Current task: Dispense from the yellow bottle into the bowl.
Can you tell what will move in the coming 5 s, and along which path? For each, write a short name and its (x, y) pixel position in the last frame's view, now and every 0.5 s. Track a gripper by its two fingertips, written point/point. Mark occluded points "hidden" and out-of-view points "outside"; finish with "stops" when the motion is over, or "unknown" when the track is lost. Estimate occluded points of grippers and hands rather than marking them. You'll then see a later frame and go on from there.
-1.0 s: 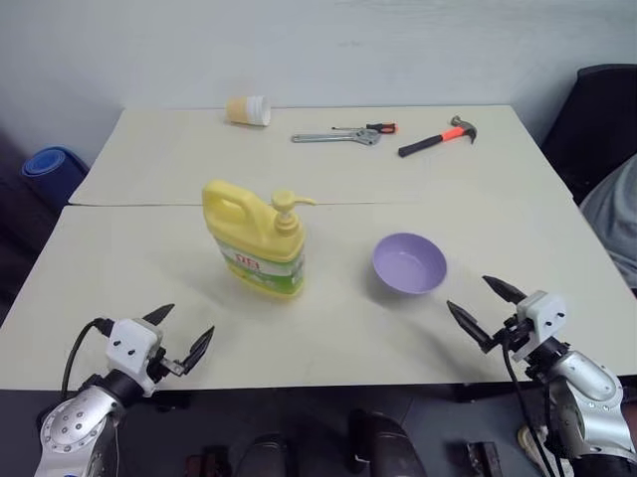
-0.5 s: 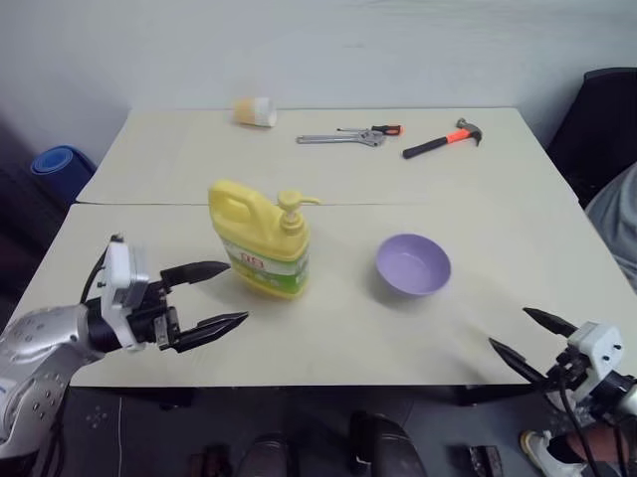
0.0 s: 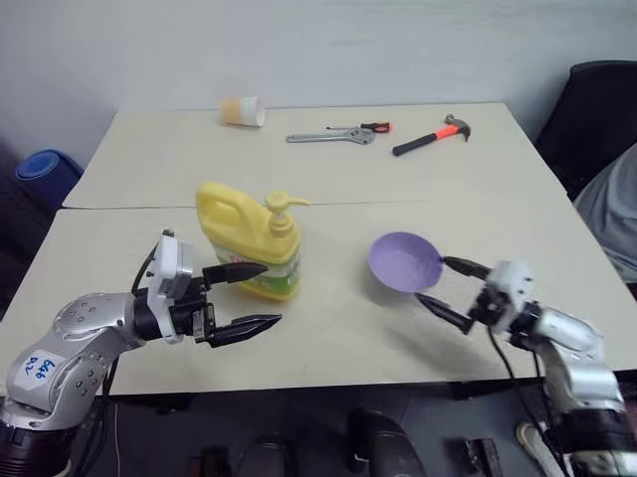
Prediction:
purple bowl: (409, 263) (406, 260) (403, 257) (398, 231) (362, 199) (341, 199) (336, 204) (339, 202) (359, 210) (412, 245) (413, 258)
left gripper: (268, 267)/(282, 316) (268, 266)/(283, 315) (269, 265)/(285, 313) (252, 199)/(265, 243) (287, 164)/(289, 169) (296, 176)/(297, 181) (298, 179)/(300, 184) (295, 181)/(297, 186) (268, 193)/(270, 197) (184, 273)/(189, 279) (212, 305)/(227, 324)
right gripper: (441, 258)/(414, 294) (415, 264)/(397, 286) (389, 269)/(381, 279) (385, 254)/(379, 262) (352, 226)/(347, 236) (335, 225)/(330, 237) (330, 231)/(325, 242) (332, 228)/(327, 241) (351, 236)/(347, 247) (400, 260)/(395, 272) (403, 260)/(396, 281)

